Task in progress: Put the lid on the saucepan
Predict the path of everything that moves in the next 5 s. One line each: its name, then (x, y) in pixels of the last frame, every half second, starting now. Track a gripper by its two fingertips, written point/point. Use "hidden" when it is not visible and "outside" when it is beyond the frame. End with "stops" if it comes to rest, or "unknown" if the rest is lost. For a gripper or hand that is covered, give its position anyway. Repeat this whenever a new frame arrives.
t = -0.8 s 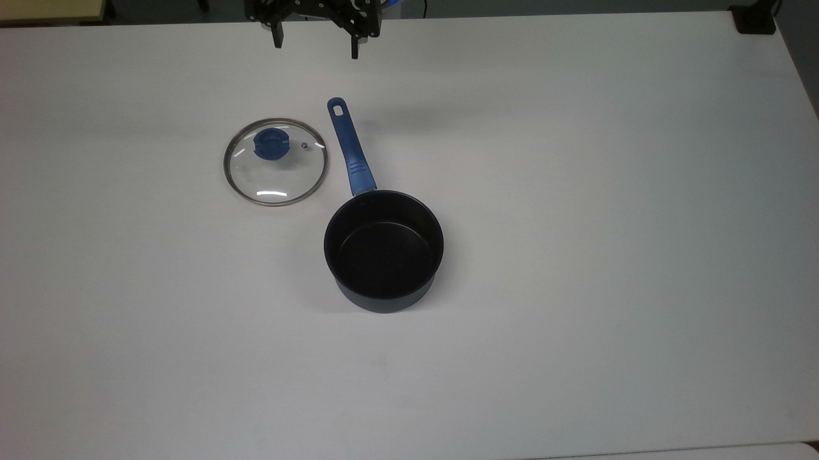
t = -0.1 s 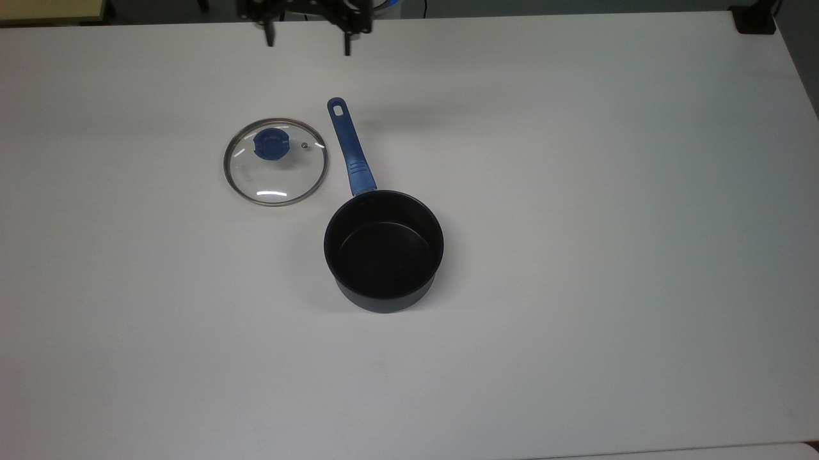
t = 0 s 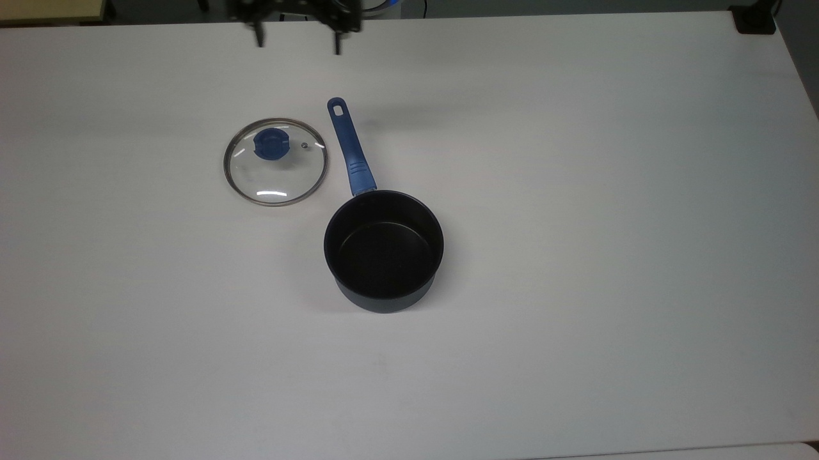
glass lid with blue knob: (275, 161) (275, 161) (275, 161) (275, 161) (275, 161) (260, 156) (247, 154) (290, 180) (370, 221) (374, 230) (378, 233)
black robot gripper: (260, 46)/(338, 54) (191, 56)/(262, 50) (214, 113)/(276, 105) (231, 135)/(291, 128) (250, 154)/(304, 148) (236, 148)/(283, 143) (223, 144)/(267, 140) (265, 167)/(313, 162) (348, 204)/(395, 200) (353, 214)/(399, 210) (358, 217)/(404, 214)

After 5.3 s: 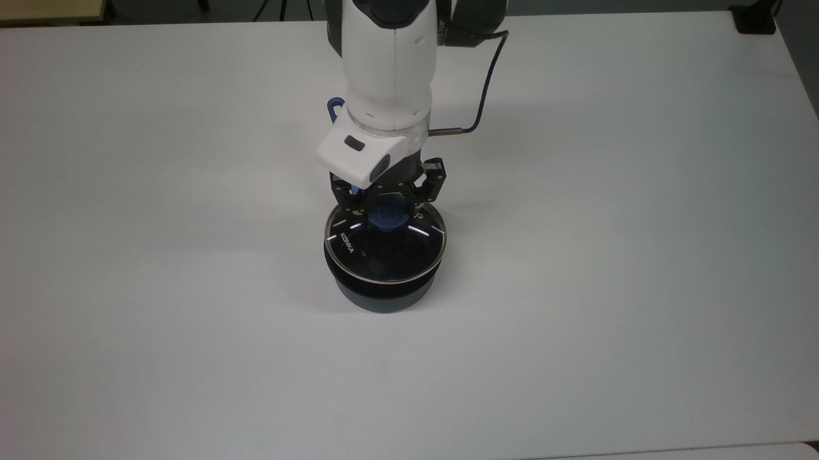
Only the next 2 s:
black robot gripper: (366, 220)/(412, 216) (363, 225)/(420, 220) (340, 208)/(414, 200) (310, 134)/(387, 132) (292, 55)/(371, 57)

